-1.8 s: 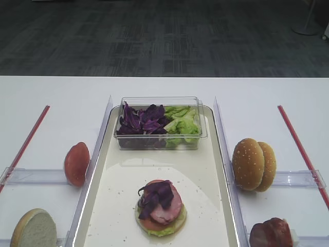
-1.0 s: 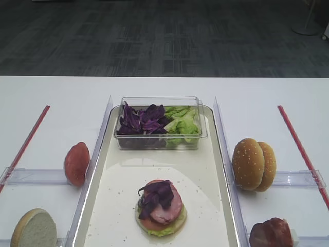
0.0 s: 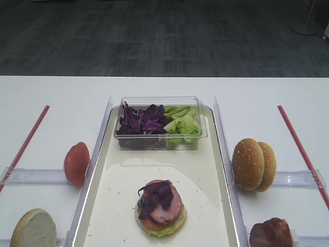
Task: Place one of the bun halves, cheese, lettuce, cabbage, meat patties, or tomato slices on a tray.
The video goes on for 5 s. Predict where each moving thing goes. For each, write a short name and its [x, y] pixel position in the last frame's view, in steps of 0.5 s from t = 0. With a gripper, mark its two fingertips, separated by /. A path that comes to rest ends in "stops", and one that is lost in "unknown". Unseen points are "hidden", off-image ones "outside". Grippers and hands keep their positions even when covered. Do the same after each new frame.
robot's right gripper: outside outside outside outside outside outside outside outside [319, 135]/outside [310, 142]/outside [302, 142]/[327, 144]

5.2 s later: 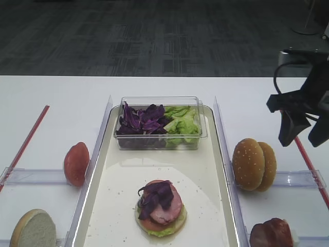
robot's right gripper: [285, 143]/[310, 143] [253, 142]/[277, 142] [243, 145]/[267, 147] [235, 147]/[257, 149] [232, 151]/[253, 153] [235, 156]/[251, 157] [237, 160]/[249, 161] [239, 160]/[249, 160] [240, 160]/[248, 160] [241, 161]/[249, 161] [240, 156]/[248, 156]

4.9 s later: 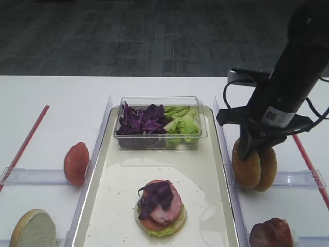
sesame top bun: [246, 162] [246, 155] [246, 148] [245, 154] [236, 174] [216, 185] [213, 170] [189, 176] [173, 183] [157, 190] [157, 194]
robot's right gripper: [240, 158]/[248, 159] [239, 147]/[246, 147] [240, 138]/[247, 139] [243, 150]/[251, 150] [233, 169]/[241, 170] [213, 179]/[220, 181] [212, 161]/[217, 165] [192, 163]/[196, 168] [169, 172]/[173, 177] [161, 177]/[165, 182] [161, 182]/[165, 187]

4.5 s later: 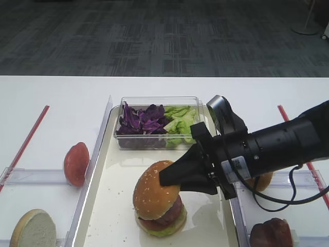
sesame top bun: [157, 190] [157, 194] [158, 198] [159, 201] [158, 200] [159, 201] [160, 202] stops
robot's right gripper: [161, 176]/[165, 182] [161, 182]/[165, 187] [161, 185]/[165, 191] [156, 178]/[169, 196] [156, 173]/[169, 192] [155, 174]/[170, 195] [159, 181]/[175, 201] [172, 180]/[191, 196] [175, 174]/[195, 188] [175, 161]/[197, 174] [184, 149]/[207, 160]

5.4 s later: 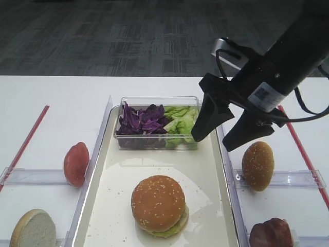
robot's right gripper: [195, 138]/[220, 146] [208, 120]/[235, 126] [236, 123]/[264, 123] [260, 123]/[290, 120] [275, 118]/[305, 116] [307, 111]/outside [314, 106]/outside [328, 121]/outside outside outside outside

